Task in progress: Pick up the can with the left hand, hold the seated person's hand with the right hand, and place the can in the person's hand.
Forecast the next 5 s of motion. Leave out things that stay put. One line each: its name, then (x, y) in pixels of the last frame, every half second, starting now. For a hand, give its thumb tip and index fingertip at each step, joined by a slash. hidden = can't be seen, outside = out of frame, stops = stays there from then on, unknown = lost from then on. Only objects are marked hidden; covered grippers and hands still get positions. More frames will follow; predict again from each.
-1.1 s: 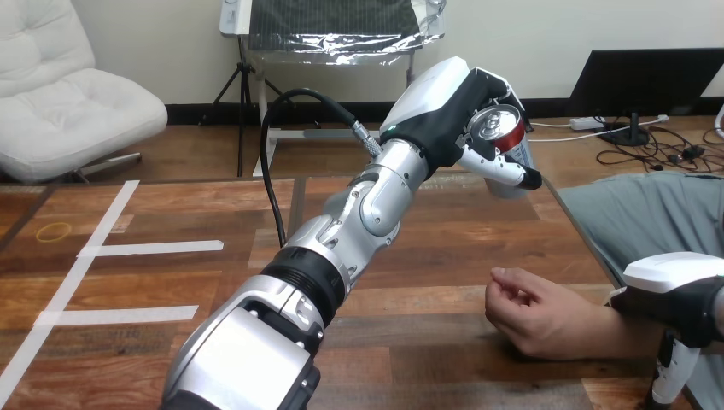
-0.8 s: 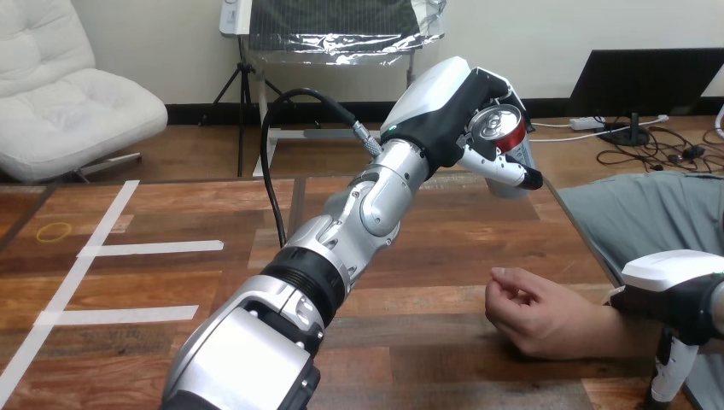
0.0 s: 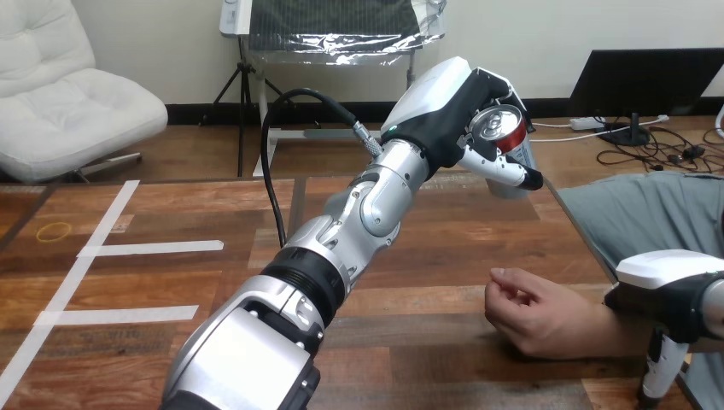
left robot hand: (539, 181)/(532, 130) (539, 183)/(533, 133) (537, 187)/(531, 136) (536, 188)/(530, 138) (536, 188)/(529, 138) (535, 188)/(529, 138) (533, 190)/(528, 140) (532, 191)/(528, 141) (532, 191)/(528, 141) (532, 191)/(527, 142) (522, 182)/(516, 129)
right robot hand: (644, 403)/(605, 301) (633, 390)/(603, 302) (633, 396)/(605, 309) (632, 401)/(604, 309) (630, 396)/(602, 304) (628, 393)/(601, 298) (626, 386)/(602, 289) (622, 362)/(598, 263) (619, 337)/(595, 237) (615, 313)/(592, 211) (609, 299)/(582, 195)
person's hand: (491, 272)/(517, 296) (490, 274)/(514, 297) (502, 271)/(512, 301) (515, 257)/(511, 301) (528, 243)/(507, 294) (536, 234)/(503, 288) (540, 224)/(489, 277) (543, 194)/(479, 245) (546, 164)/(469, 212) (549, 134)/(459, 179) (530, 121)/(454, 172)

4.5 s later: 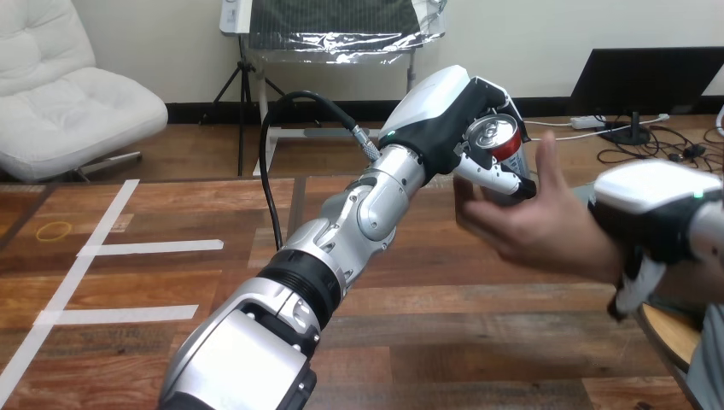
silver and red can: (500, 160) (491, 150) (482, 141) (474, 136) (469, 138) (465, 140) stops
left robot hand: (532, 191)/(527, 142) (522, 182)/(516, 129) (512, 173)/(505, 117) (504, 168)/(495, 111) (498, 170)/(490, 112) (493, 172)/(484, 114) (490, 176)/(484, 116) (488, 177)/(485, 118) (487, 177)/(486, 117) (486, 176)/(486, 117) (463, 169)/(469, 111)
right robot hand: (615, 313)/(592, 211) (609, 299)/(582, 195) (603, 286)/(572, 180) (599, 277)/(563, 171) (596, 276)/(558, 173) (594, 276)/(553, 174) (593, 274)/(549, 174) (595, 269)/(545, 169) (597, 263)/(541, 159) (598, 257)/(537, 148) (603, 257)/(542, 148)
person's hand: (549, 134)/(459, 179) (530, 121)/(454, 172) (511, 109)/(448, 165) (498, 103)/(443, 161) (492, 105)/(438, 161) (485, 108)/(434, 162) stops

